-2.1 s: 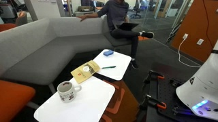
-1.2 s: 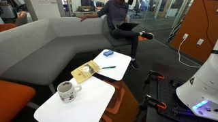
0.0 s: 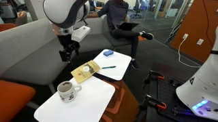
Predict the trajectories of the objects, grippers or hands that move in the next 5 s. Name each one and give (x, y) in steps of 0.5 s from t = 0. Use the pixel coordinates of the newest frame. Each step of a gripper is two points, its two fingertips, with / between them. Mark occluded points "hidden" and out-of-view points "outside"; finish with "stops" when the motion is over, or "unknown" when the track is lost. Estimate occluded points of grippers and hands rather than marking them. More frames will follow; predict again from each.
white mug with cartoon print: (67, 92) (67, 92) (67, 92) (67, 92) (67, 92) (67, 92) (67, 92) (67, 92) (67, 92) (65, 86) (63, 77)
gripper: (78, 56)/(71, 65) (76, 67)/(71, 77) (71, 72)/(66, 81) (71, 72)/(66, 81) (71, 72)/(65, 82) (69, 75)/(64, 84) (69, 77)/(65, 86) (69, 82)/(67, 86) (68, 84)/(67, 84) (67, 79)/(66, 80) (67, 69)/(66, 70)

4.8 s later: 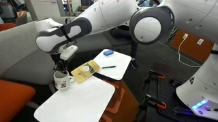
white mug with cartoon print: (63, 81) (63, 71) (66, 70) (72, 68) (82, 70) (90, 65) (97, 58) (110, 53) (114, 53) (115, 54) (116, 55)
gripper: (66, 73)/(65, 74) (68, 65)/(67, 66) (70, 65)/(69, 65) (78, 63)/(77, 63) (91, 66)/(90, 67) (92, 66)/(91, 66) (101, 57)/(100, 58) (116, 51)/(115, 51) (119, 52)/(118, 52) (121, 55)/(121, 54) (120, 55)/(120, 55)

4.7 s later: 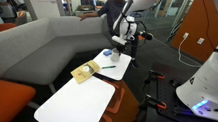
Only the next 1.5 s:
gripper: (120, 55)/(119, 55) (122, 55)/(121, 55) (122, 56)/(122, 55) (126, 56)/(121, 54)

